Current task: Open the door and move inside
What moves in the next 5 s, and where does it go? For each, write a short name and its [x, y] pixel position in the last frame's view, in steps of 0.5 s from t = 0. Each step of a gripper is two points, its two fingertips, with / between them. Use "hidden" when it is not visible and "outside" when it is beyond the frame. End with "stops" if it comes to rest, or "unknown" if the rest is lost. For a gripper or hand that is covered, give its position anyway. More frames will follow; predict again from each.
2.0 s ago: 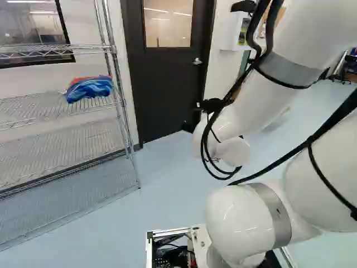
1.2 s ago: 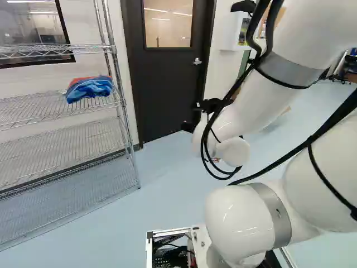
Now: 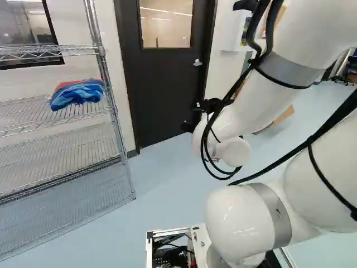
black door with window: [165, 66] [163, 69] [157, 71] [137, 75] [122, 80] [113, 84] [108, 87] [101, 92] [97, 95] [95, 98] [95, 98]

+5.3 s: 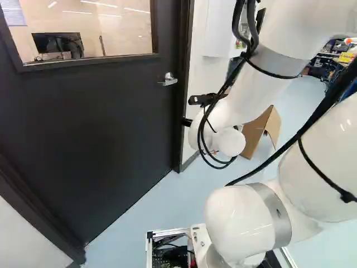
robot's right gripper: [183, 117]/[207, 116] [179, 109]/[202, 106] [170, 101]/[192, 95] [161, 94]/[182, 85] [155, 87]/[174, 75] [153, 80]/[172, 68] [149, 79]/[168, 68] [149, 82]/[168, 71] [150, 87]/[167, 77] [150, 93]/[167, 83] [150, 99]/[167, 89]

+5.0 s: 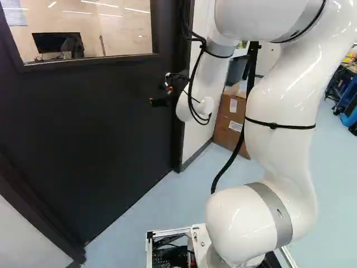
black door with window: [95, 98] [94, 97] [92, 97] [91, 96] [88, 95] [84, 94] stops
robot's right gripper: [150, 99]/[167, 89] [151, 104]/[167, 94] [150, 104]/[165, 95] [146, 102]/[161, 93] [140, 100]/[154, 91] [136, 99]/[150, 90] [135, 102]/[149, 92] [129, 105]/[144, 94] [122, 106]/[137, 95] [116, 107]/[132, 96] [116, 106]/[132, 95]

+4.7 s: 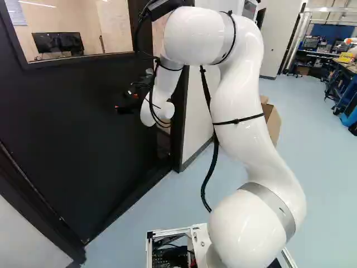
black door with window: [84, 94] [84, 94] [82, 93] [79, 92] stops
robot's right gripper: [116, 107]/[132, 96] [115, 106]/[132, 95] [113, 104]/[129, 94] [110, 103]/[126, 92] [109, 102]/[124, 91] [109, 101]/[124, 91] [108, 102]/[124, 92] [109, 103]/[126, 93] [113, 105]/[131, 95] [119, 106]/[137, 97] [127, 107]/[146, 99]

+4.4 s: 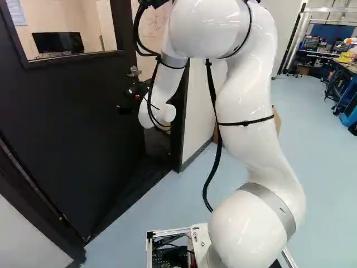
black door with window: [76, 91] [76, 91] [76, 91] [76, 91] [76, 91] [76, 91] [76, 91] [75, 94] [74, 97] [76, 100] [78, 103]
robot's right gripper: [118, 106]/[136, 97] [125, 107]/[144, 98] [134, 108]/[152, 100] [142, 109]/[162, 101] [152, 110]/[172, 103] [162, 109]/[182, 104] stops

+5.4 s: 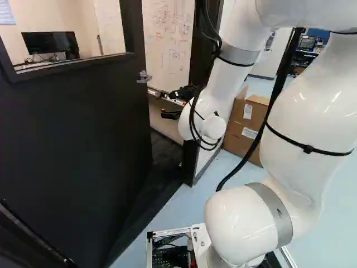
robot's right gripper: [163, 109]/[183, 104] [163, 109]/[183, 104] [163, 109]/[183, 104] [160, 109]/[180, 103] [154, 108]/[174, 102] [148, 107]/[169, 102] [143, 107]/[164, 102] [138, 107]/[159, 103] [133, 107]/[155, 104] [129, 107]/[151, 106] [124, 107]/[146, 106]

